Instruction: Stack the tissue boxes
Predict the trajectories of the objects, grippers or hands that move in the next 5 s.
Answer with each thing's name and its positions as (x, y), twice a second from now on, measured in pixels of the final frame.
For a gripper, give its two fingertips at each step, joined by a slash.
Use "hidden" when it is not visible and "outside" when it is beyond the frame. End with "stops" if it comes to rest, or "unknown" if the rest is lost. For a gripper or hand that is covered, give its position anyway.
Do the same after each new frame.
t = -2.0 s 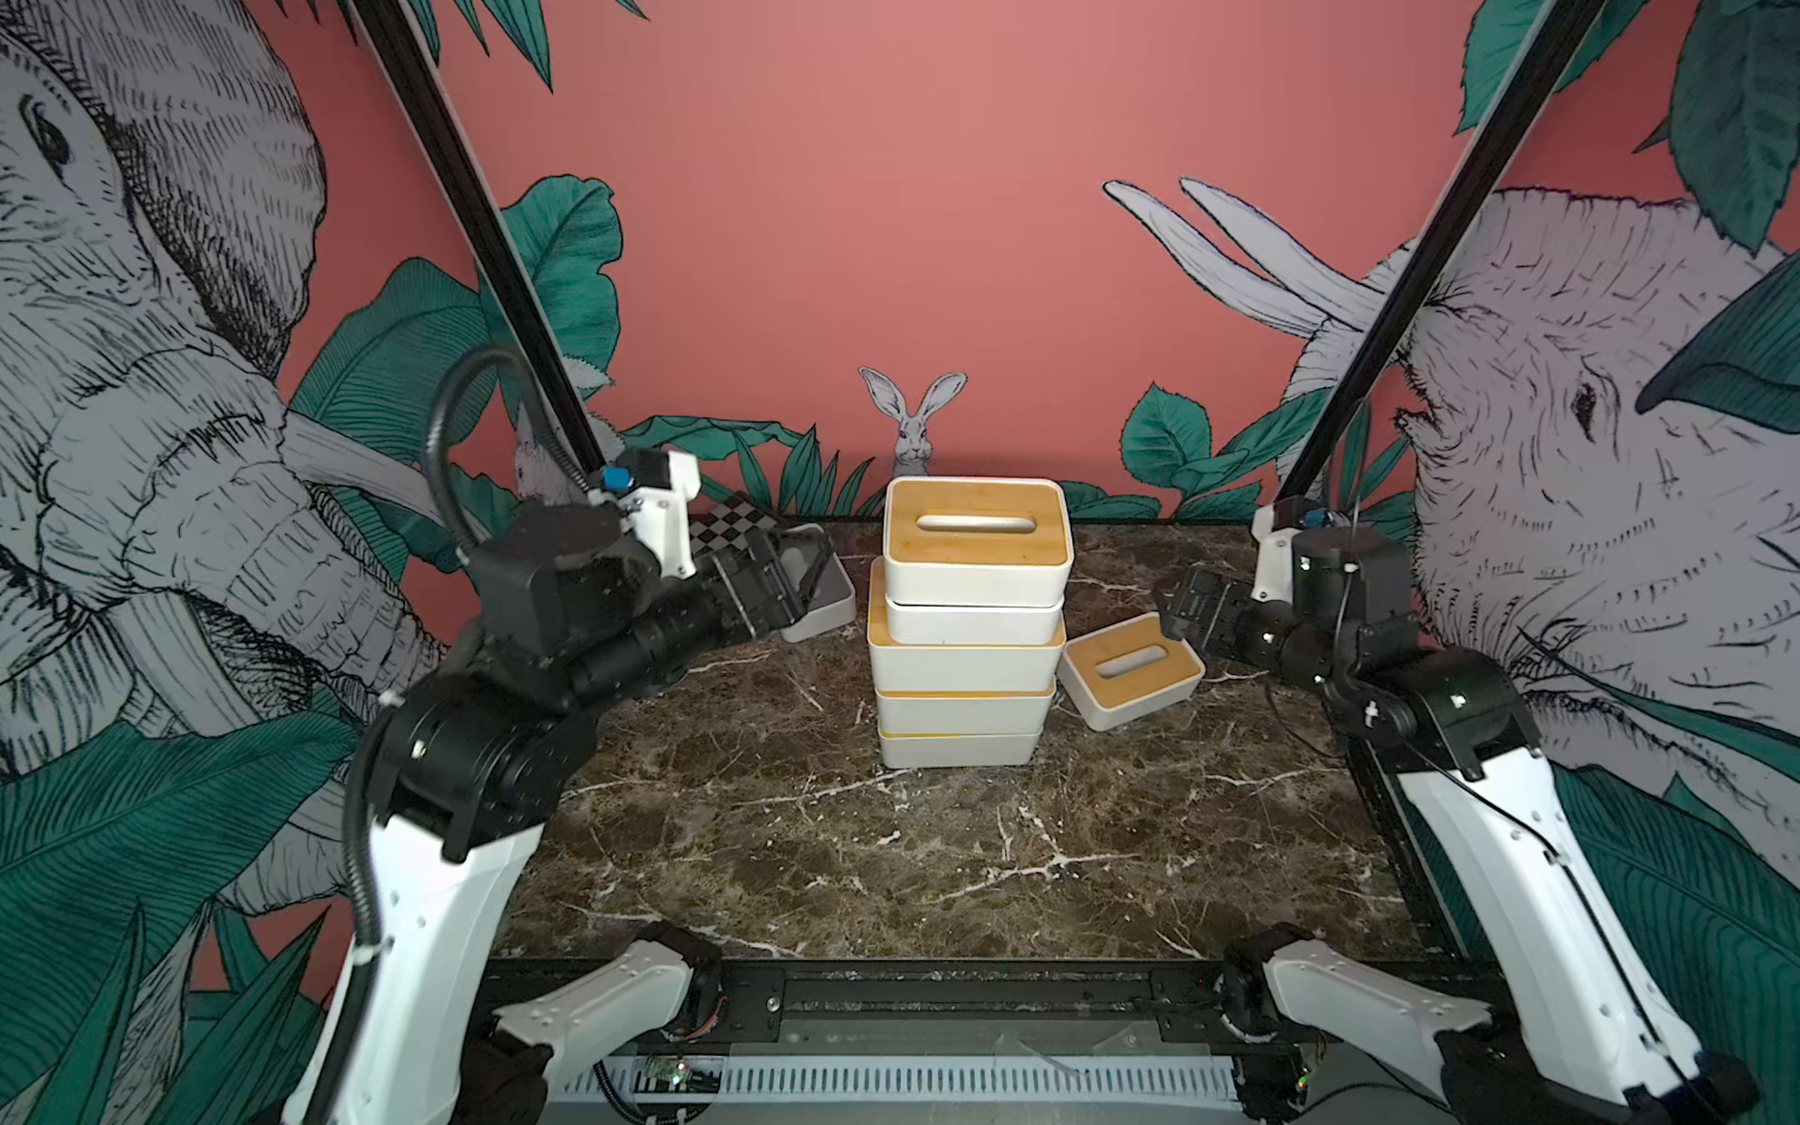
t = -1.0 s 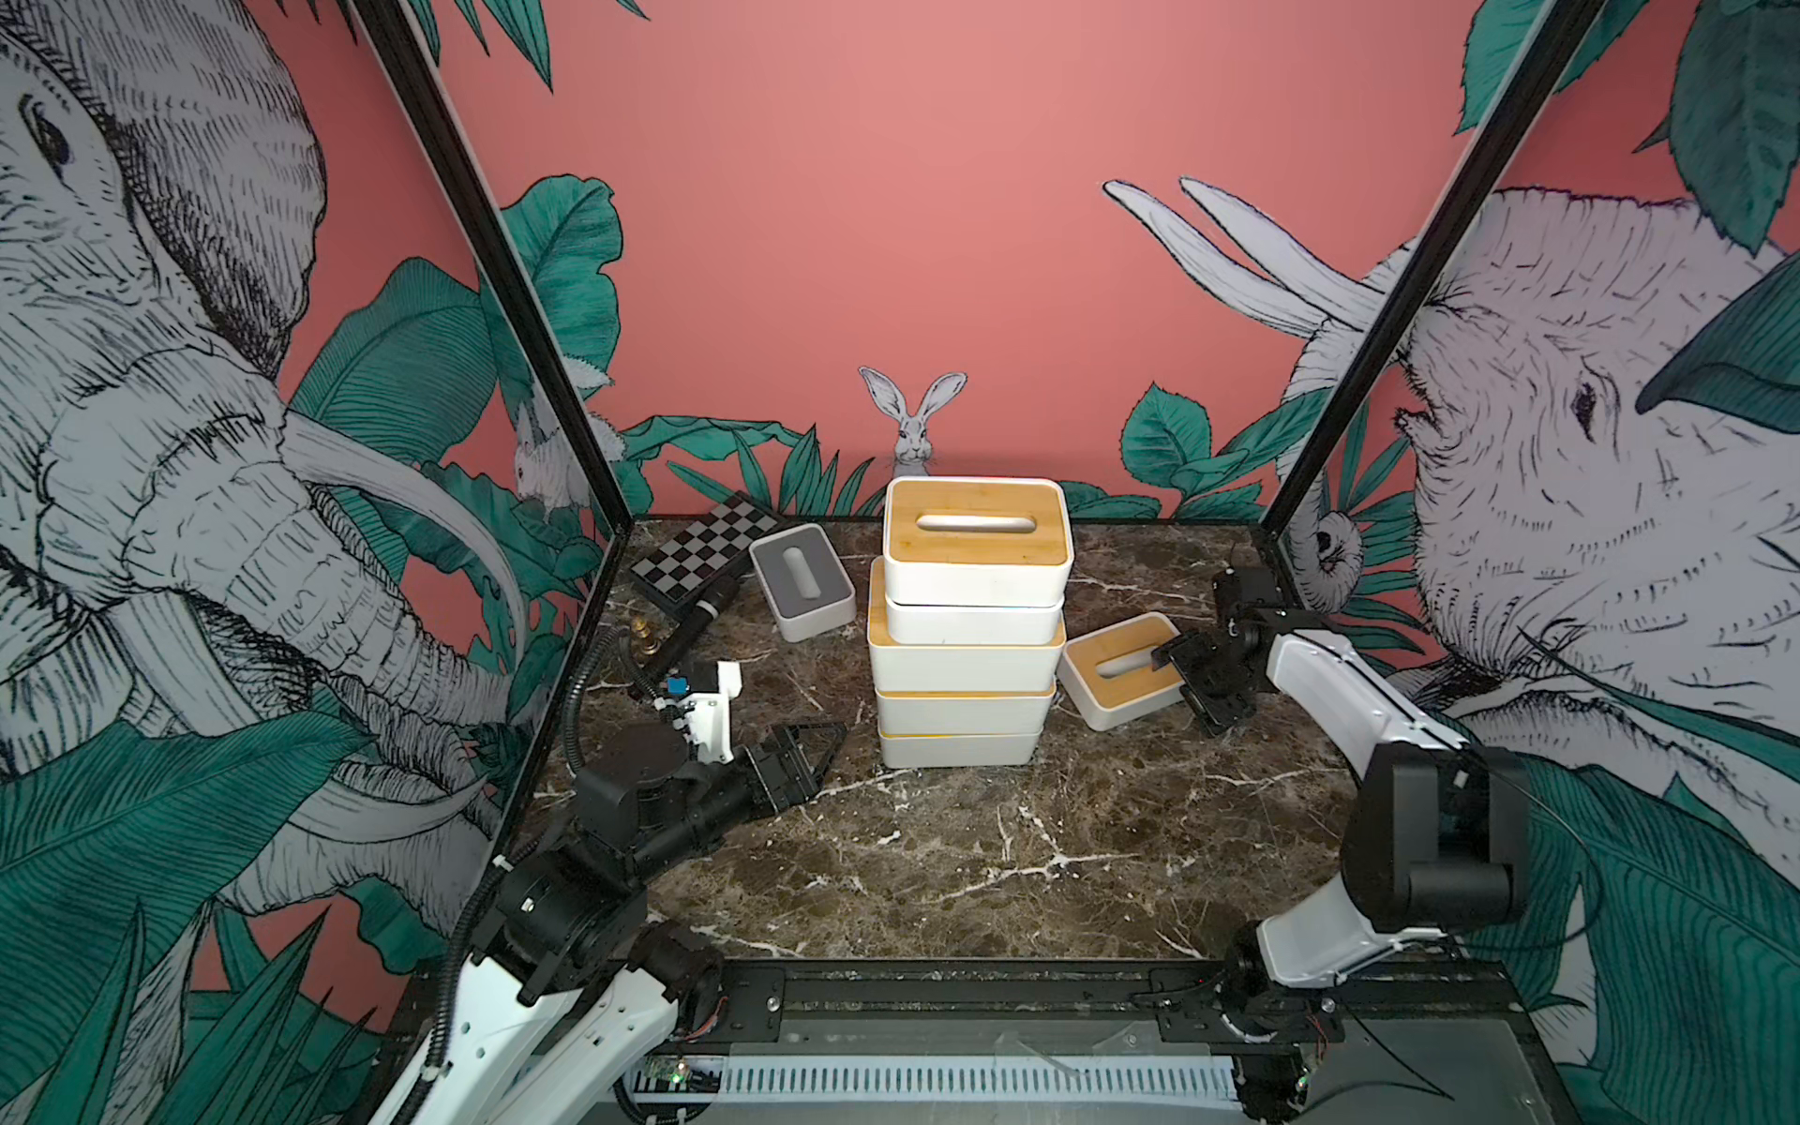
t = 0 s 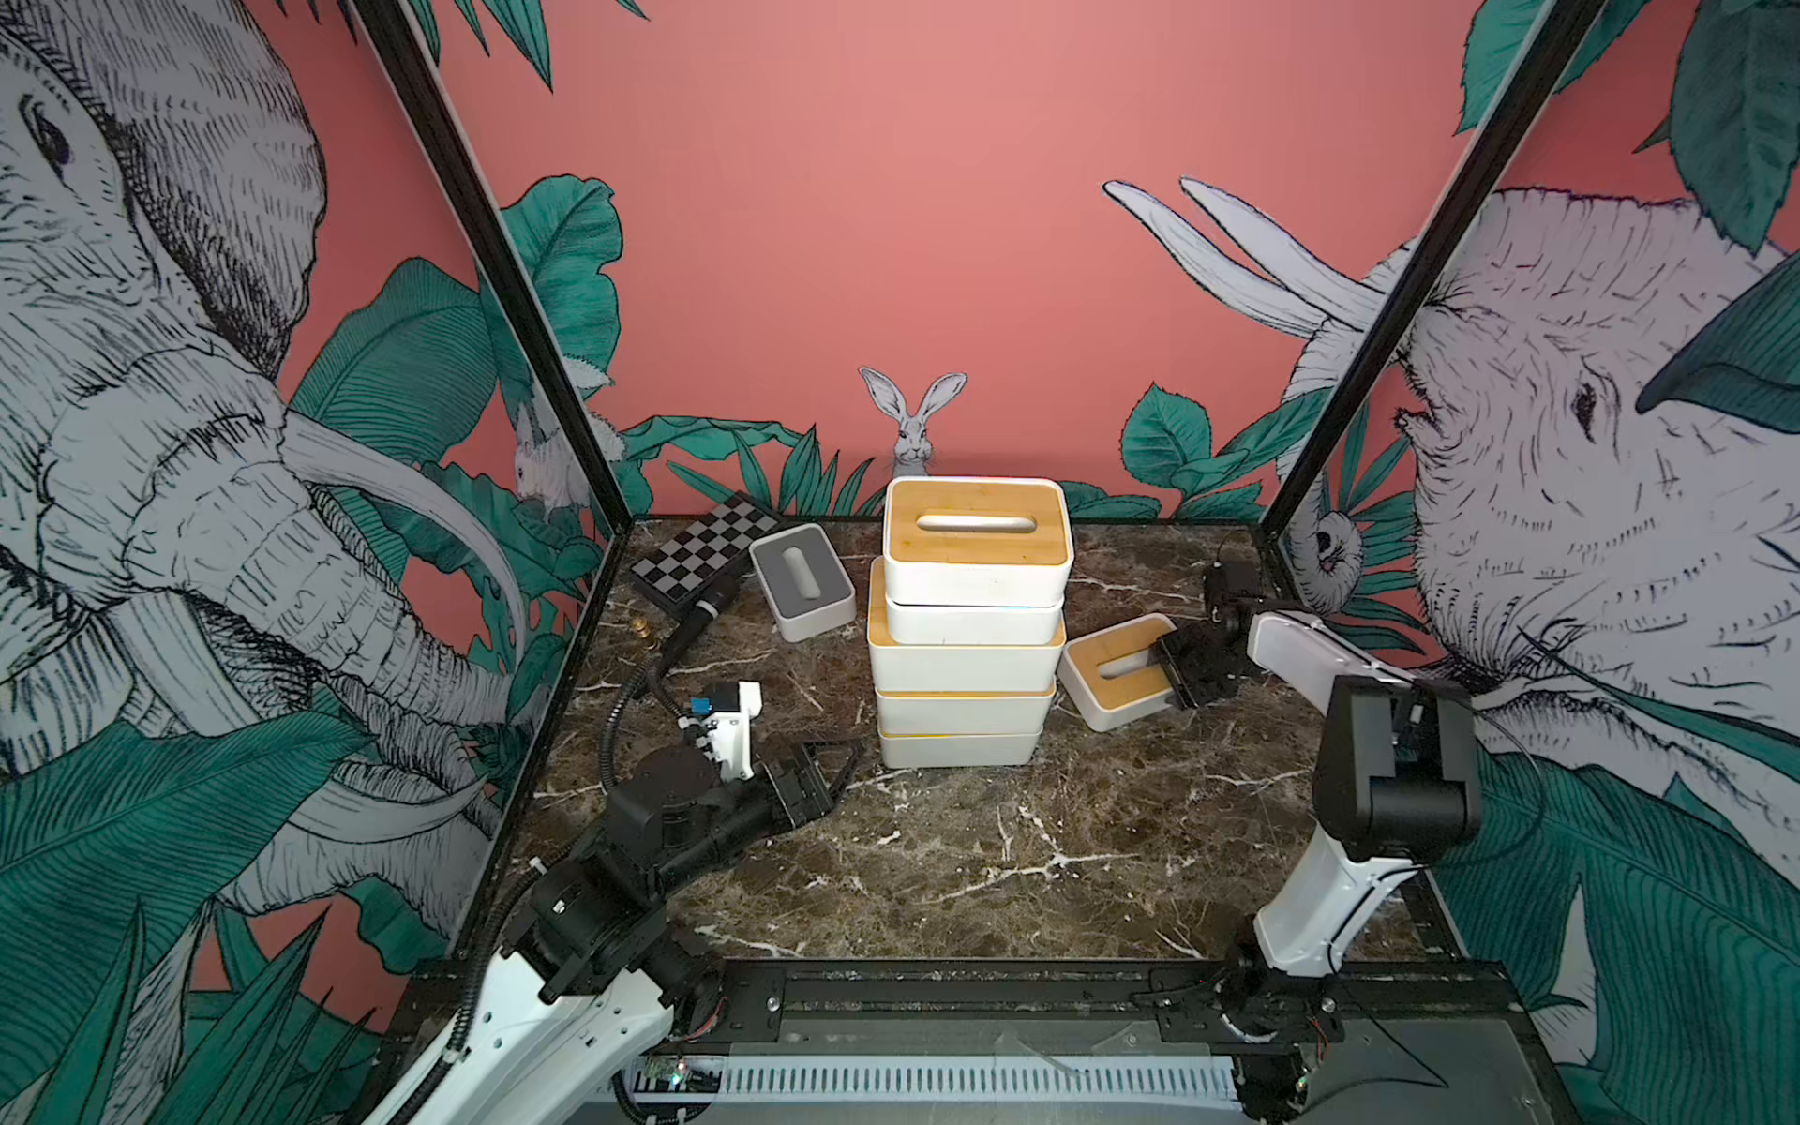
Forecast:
white tissue box with wooden lid: (1131, 672) (1136, 678) (1152, 697) (1166, 724) (1167, 747) (1167, 754) (1169, 751) (1163, 749) (1168, 742) (1175, 734) (1136, 670)
robot's left gripper: (821, 764)/(866, 746) (905, 796)/(962, 803) (972, 805)/(1035, 821) (1022, 809)/(1087, 832) (1072, 793)/(1136, 821) (1094, 792)/(1144, 813) (1103, 789)/(1144, 802) (1100, 784)/(1140, 796) (1099, 780)/(1141, 793) (1095, 766)/(1140, 782) (1106, 702)/(1156, 728)
robot's right gripper: (1153, 665)/(1169, 697) (1161, 676)/(1174, 707) (1183, 690)/(1193, 725) (1199, 734)/(1206, 773) (1203, 762)/(1207, 804) (1201, 763)/(1204, 806) (1201, 759)/(1203, 801) (1197, 753)/(1197, 798) (1195, 728)/(1194, 802) (1233, 683)/(1221, 764) (1307, 681)/(1300, 734)

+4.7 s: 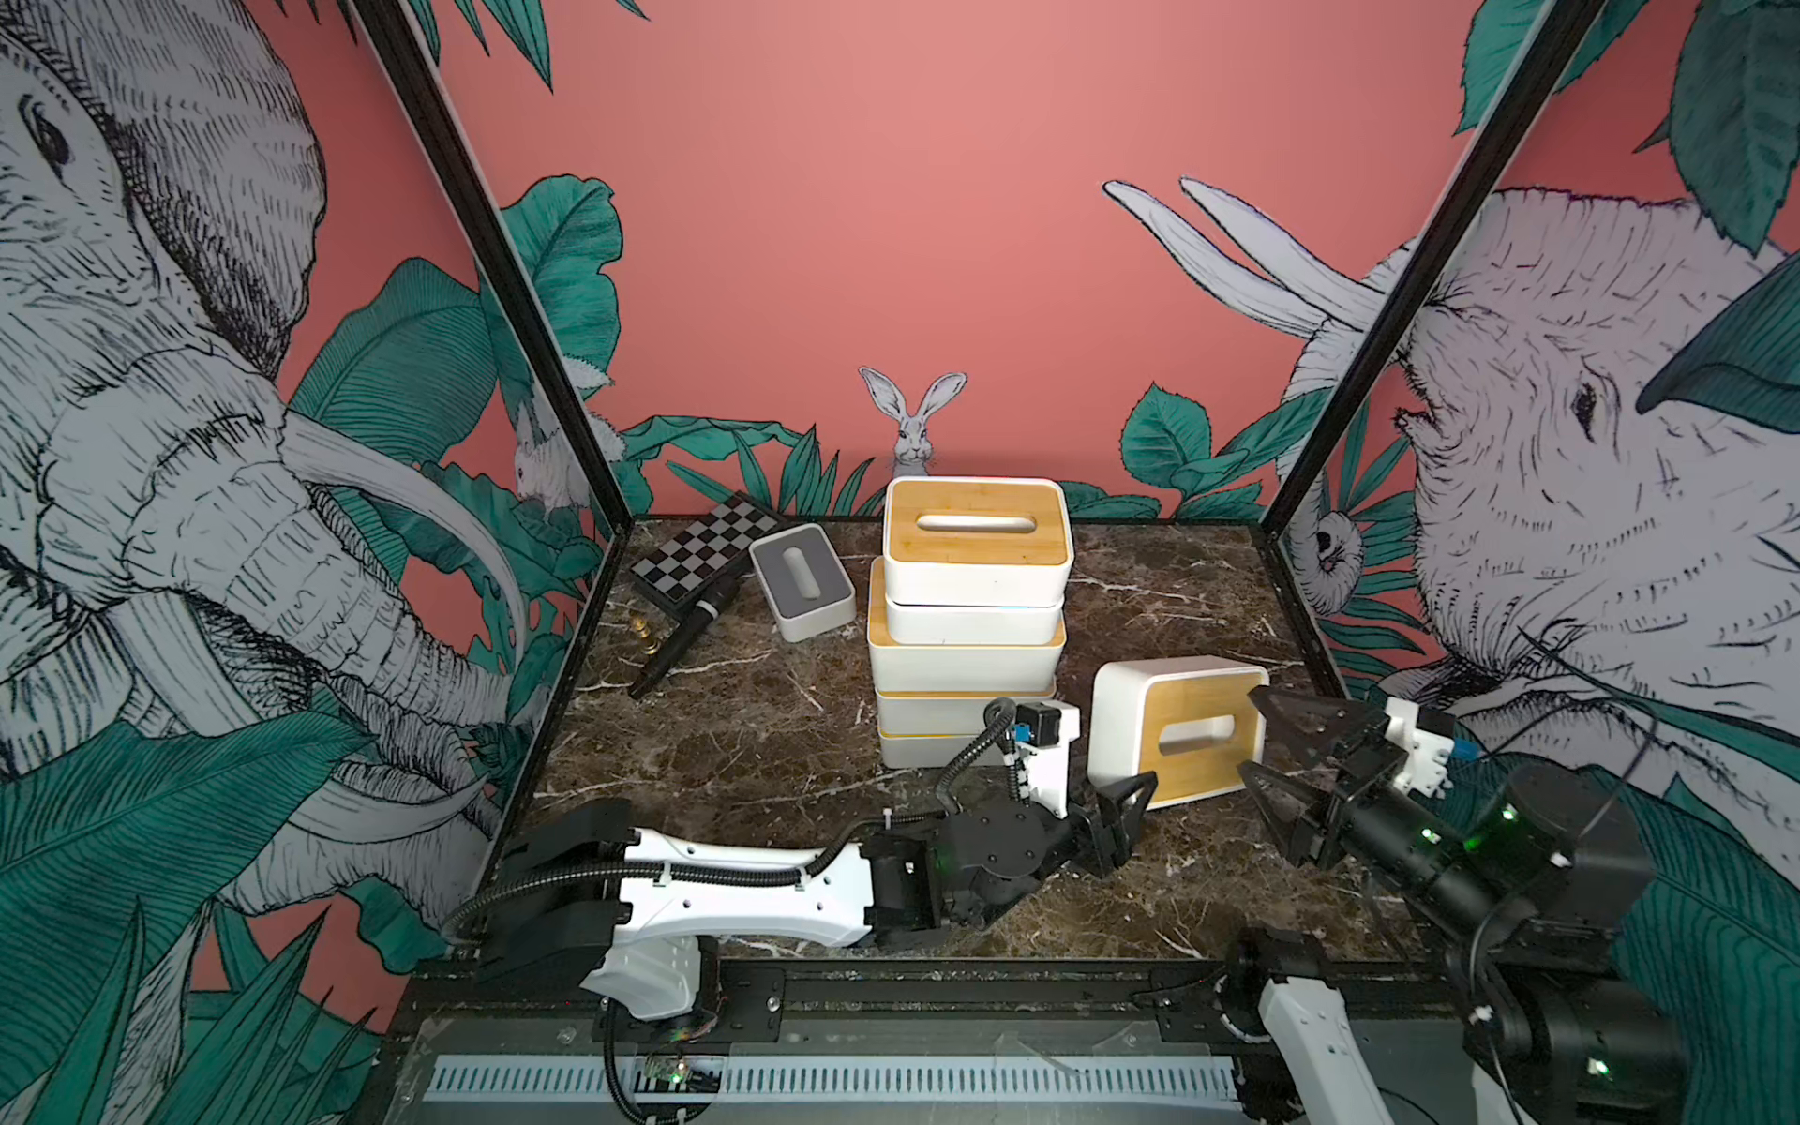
white tissue box with wooden lid: (1178, 731) (1108, 630) (1038, 529) (968, 427) (972, 402) (982, 433) (987, 457) (989, 475) (986, 484) (979, 493) (967, 498)
robot's left gripper: (1106, 757)/(1154, 777) (1064, 666)/(1115, 696) (900, 567)/(949, 591) (868, 489)/(923, 500) (883, 448)/(915, 419) (897, 482)/(912, 443) (908, 501)/(922, 463) (908, 518)/(924, 481) (907, 528)/(925, 488) (899, 534)/(927, 478) (870, 540)/(907, 488)
robot's right gripper: (1253, 687)/(1241, 759) (1316, 672)/(1311, 720) (1256, 602)/(1248, 652) (1266, 587)/(1267, 628) (1249, 606)/(1264, 642) (1244, 602)/(1260, 636) (1165, 557)/(1187, 575) (1085, 517)/(1123, 524) stops

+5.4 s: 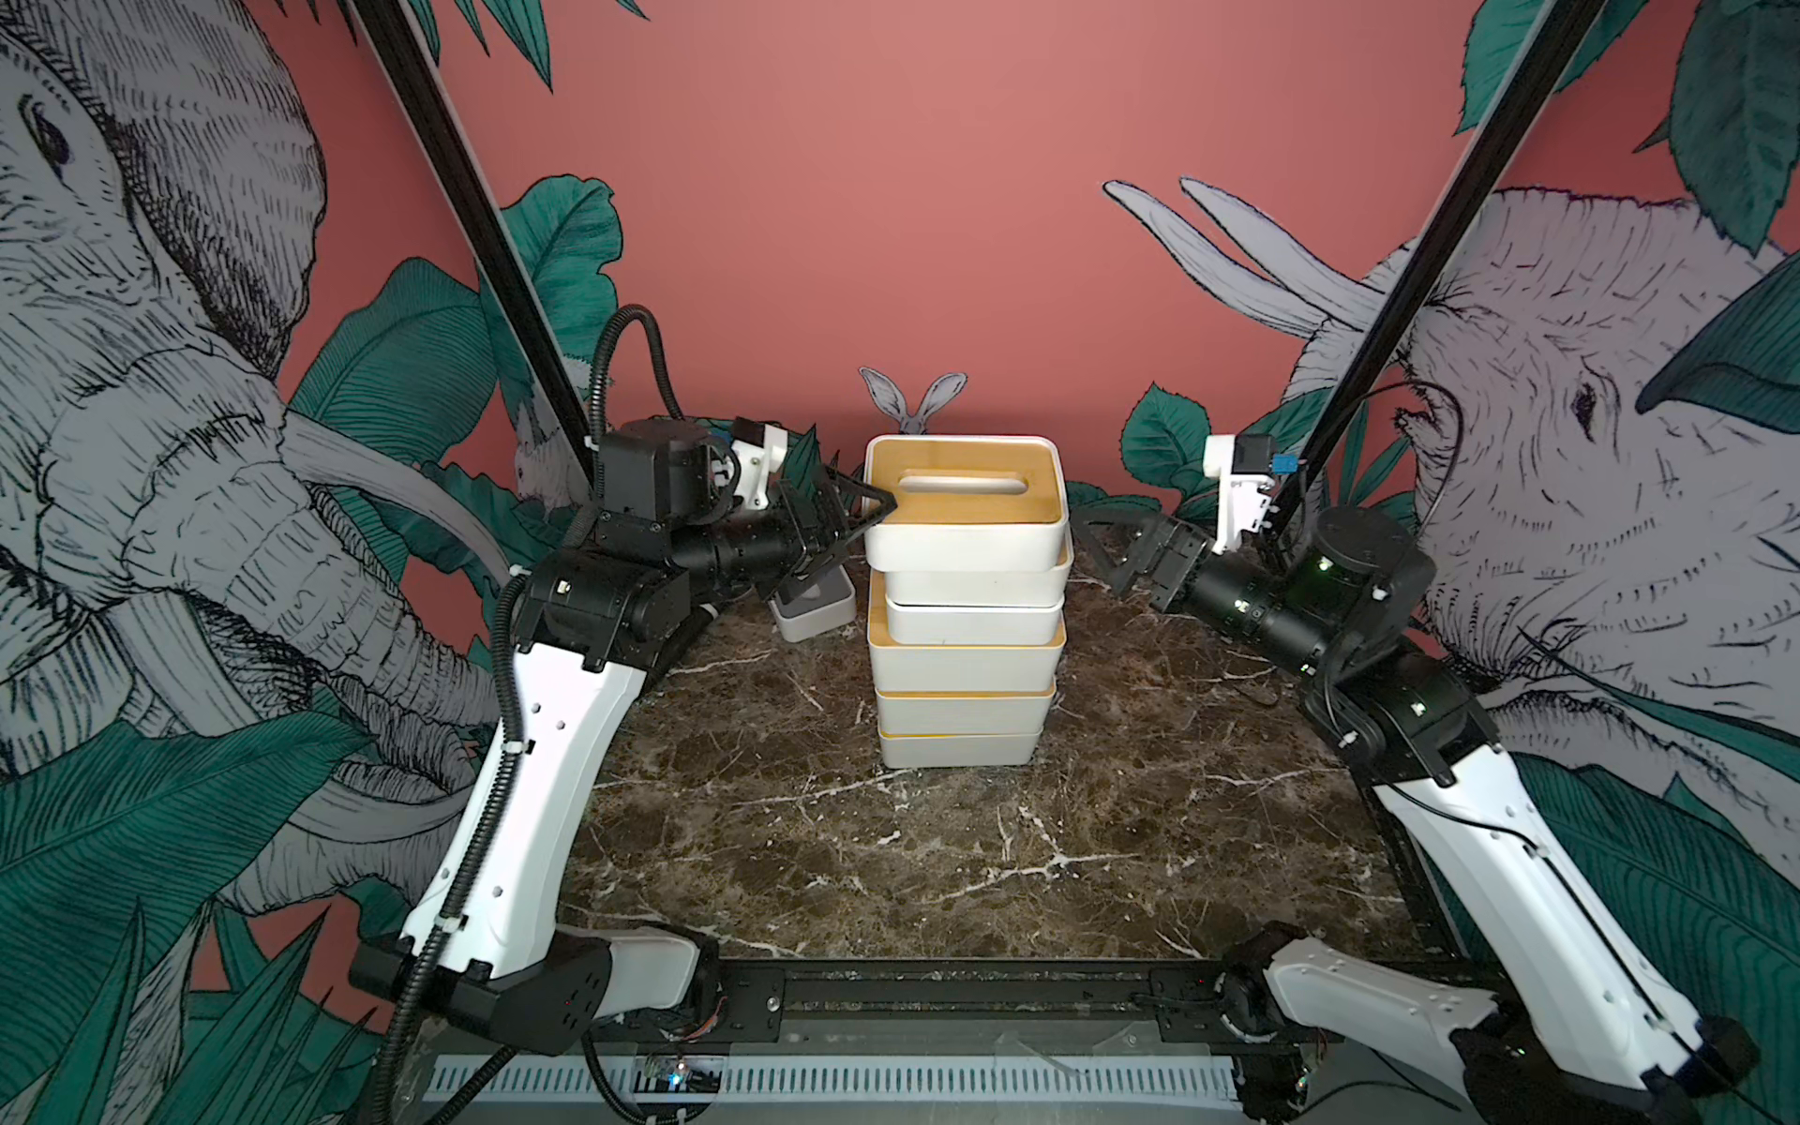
robot's left gripper: (847, 550)/(892, 503) (842, 526)/(887, 480) (873, 513)/(919, 468) (882, 507)/(928, 461) (875, 499)/(922, 454) (706, 552)/(784, 520) (716, 621)/(788, 591) (745, 586)/(801, 565) stops
robot's right gripper: (1072, 517)/(1112, 525) (1069, 515)/(1107, 521) (1039, 511)/(1077, 516) (1036, 504)/(1076, 511) (1052, 503)/(1097, 511) (1191, 545)/(1258, 552) (1190, 640)/(1261, 634) (1168, 684)/(1234, 667) (1156, 704)/(1221, 685) (1147, 714)/(1212, 698) (1140, 721)/(1204, 708)

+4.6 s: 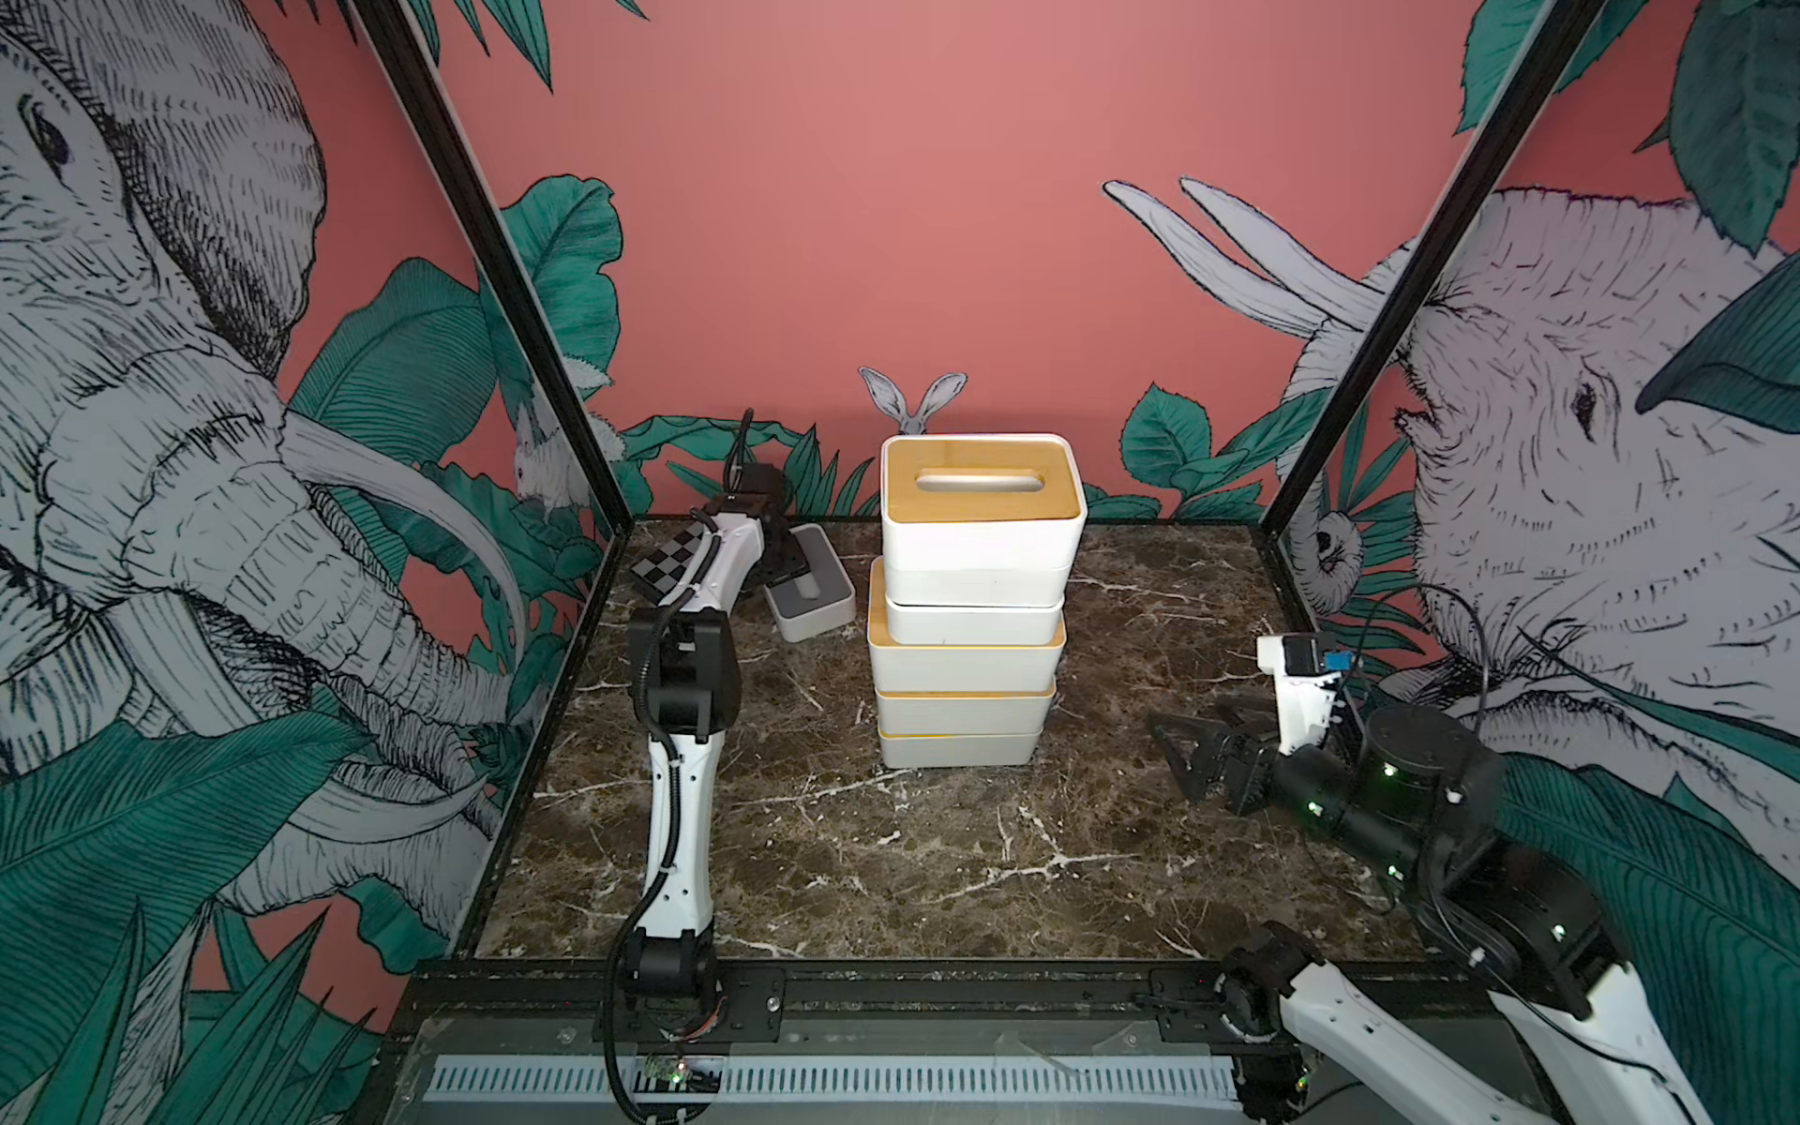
white tissue box with grey lid: (802, 579) (802, 579) (802, 579) (799, 599) (771, 630) (765, 673) (783, 716) (809, 734) stops
robot's left gripper: (756, 587)/(795, 571) (758, 588)/(794, 572) (763, 584)/(791, 572) (757, 606)/(783, 592) (729, 650)/(753, 627) (720, 704)/(738, 673) (750, 746)/(766, 714) (772, 755)/(792, 725) stops
robot's right gripper: (1144, 717)/(1208, 702) (1140, 724)/(1204, 711) (1141, 728)/(1205, 716) (1144, 731)/(1208, 718) (1138, 737)/(1198, 722) (1105, 729)/(1152, 717) (1042, 764)/(1083, 729) (902, 786)/(956, 736) (855, 770)/(915, 737) (835, 756)/(885, 738) (829, 753)/(868, 741)

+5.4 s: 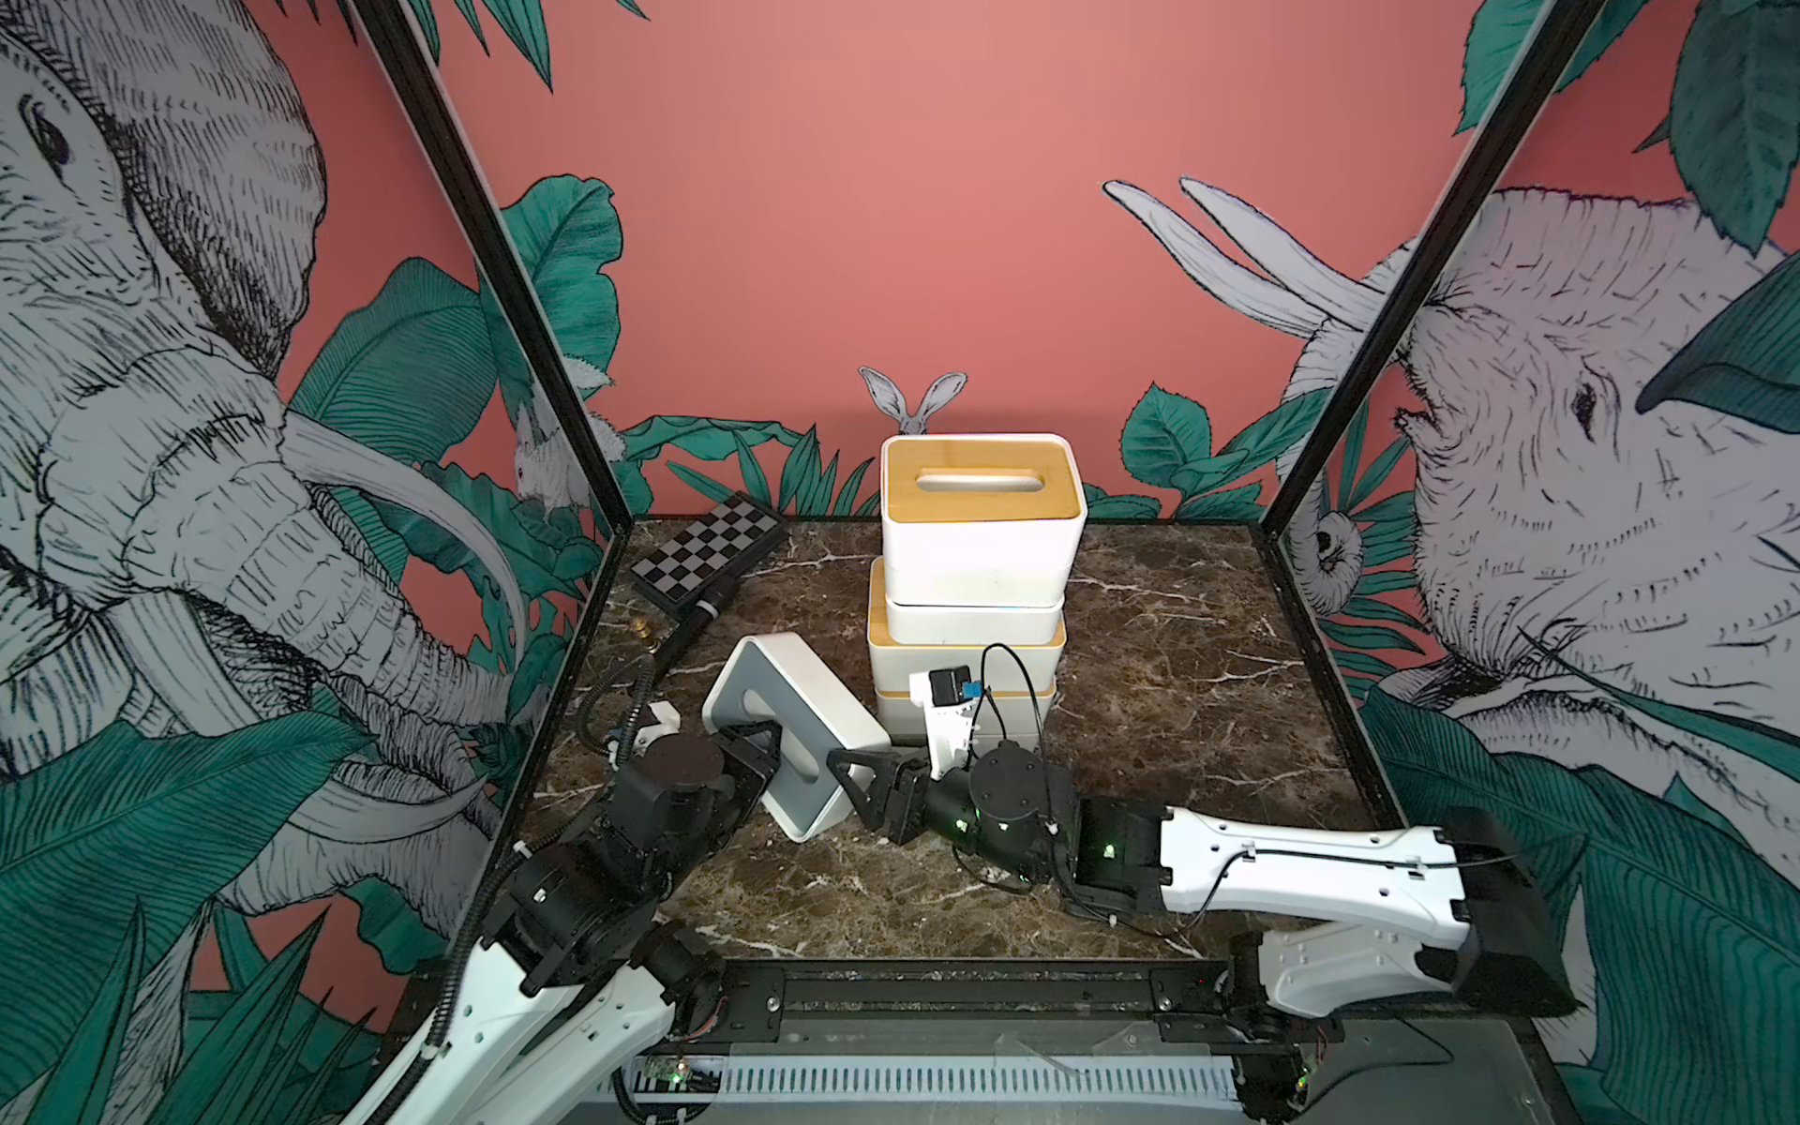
white tissue box with grey lid: (796, 737) (815, 729) (834, 722) (942, 616) (999, 489) (984, 435) (984, 426) (994, 427) (1007, 432) (1017, 437) (1027, 442)
robot's left gripper: (761, 756)/(779, 726) (749, 757)/(773, 713) (622, 704)/(678, 661) (533, 687)/(621, 660) (644, 616)/(740, 608) (676, 590)/(772, 588) (716, 514)/(813, 508) (757, 438)/(834, 414) (792, 398)/(863, 371) (813, 399)/(881, 375) (818, 397)/(885, 373)
robot's right gripper: (830, 757)/(866, 744) (849, 751)/(886, 740) (876, 745)/(912, 731) (1006, 661)/(1036, 638) (1084, 498)/(1114, 485) (1067, 437)/(1083, 454) (1067, 406)/(1071, 436) (1095, 422)/(1095, 456) (1097, 423)/(1096, 459) (1106, 408)/(1102, 456) (1100, 424)/(1102, 479)

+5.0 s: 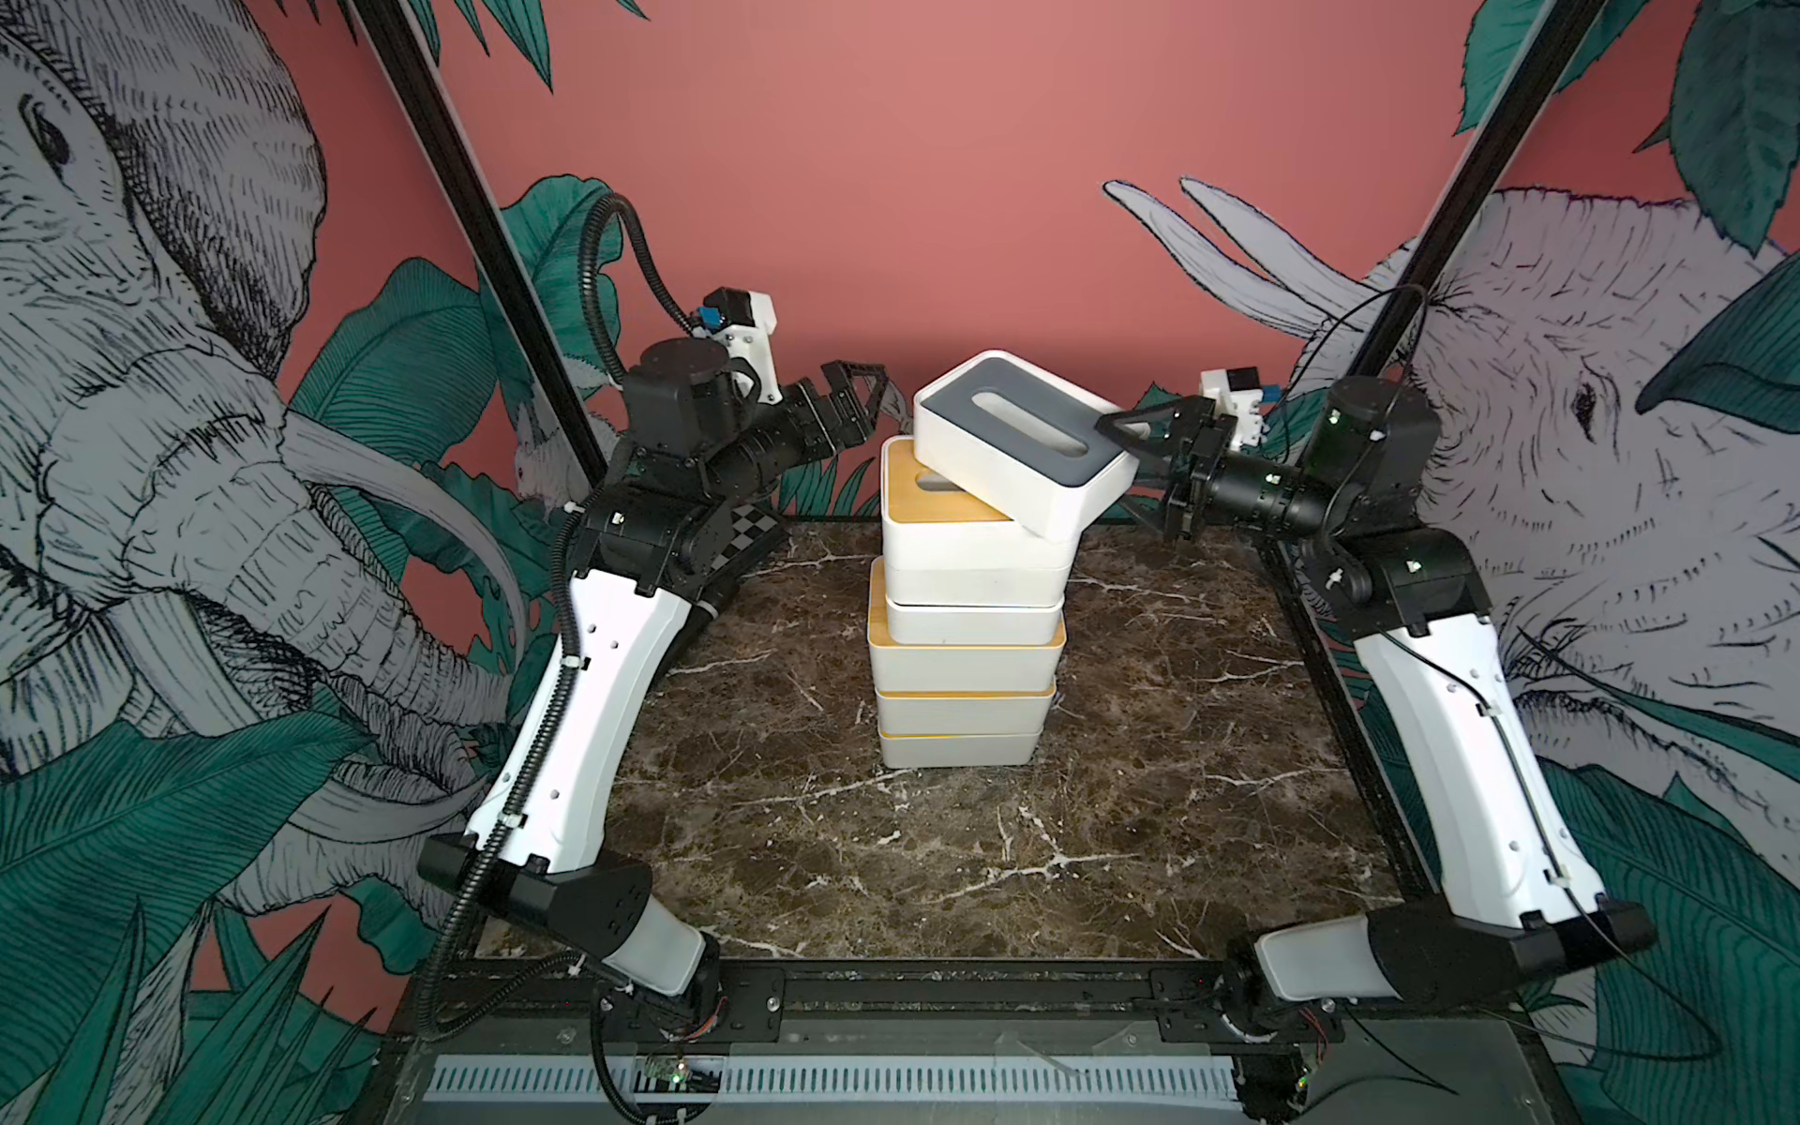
white tissue box with grey lid: (1027, 442) (1029, 442) (1032, 442) (1028, 439) (1022, 436) (1016, 434) (1008, 436) (998, 440) stops
robot's left gripper: (818, 397)/(885, 373) (827, 397)/(891, 376) (831, 396)/(894, 377) (869, 402)/(895, 398) (895, 403)/(908, 401) (906, 402)/(917, 400) (895, 403)/(905, 401) (884, 410)/(895, 408) stops
robot's right gripper: (1100, 424)/(1102, 479) (1111, 421)/(1120, 479) (1142, 428)/(1162, 477) (1169, 474)/(1175, 483) (1131, 463)/(1136, 469) (1117, 451)/(1122, 458) (1111, 448)/(1116, 455) (1102, 438)/(1108, 445) stops

